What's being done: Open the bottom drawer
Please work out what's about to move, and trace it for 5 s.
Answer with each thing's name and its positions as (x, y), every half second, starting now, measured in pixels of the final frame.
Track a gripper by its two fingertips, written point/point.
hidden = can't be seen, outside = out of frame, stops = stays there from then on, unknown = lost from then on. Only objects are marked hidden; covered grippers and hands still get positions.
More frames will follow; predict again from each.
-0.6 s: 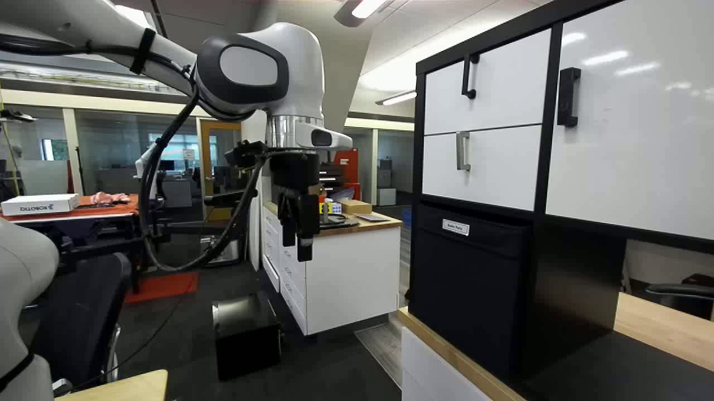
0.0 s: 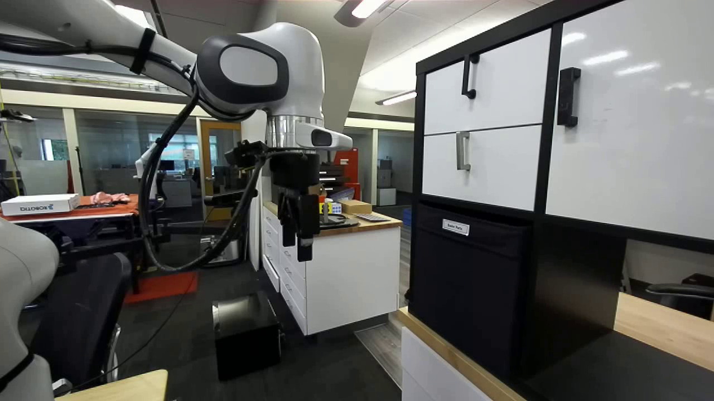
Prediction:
gripper: (305, 260)/(290, 246) (305, 260)/(290, 246) (305, 260)/(290, 246) (305, 260)/(290, 246) (305, 260)/(290, 246) (342, 227)/(323, 219) (368, 197)/(347, 194) (394, 176)/(371, 175) (421, 164)/(397, 164) (441, 152)/(416, 154) (454, 150)/(428, 152)

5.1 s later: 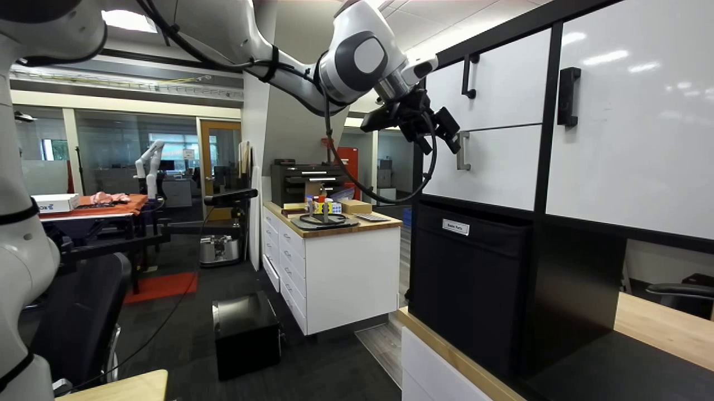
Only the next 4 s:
white drawer with silver handle: (481, 167) (481, 167) (480, 167) (479, 167) (477, 167) (467, 168) (457, 168) (445, 168) (442, 168)
gripper: (457, 151)/(431, 153) (468, 154)/(441, 156) (469, 158)/(453, 159) (465, 156)/(461, 156) (460, 156)/(455, 156) (440, 154)/(436, 155) (418, 154)/(413, 155) (400, 155)/(396, 155) (383, 229)/(371, 223)

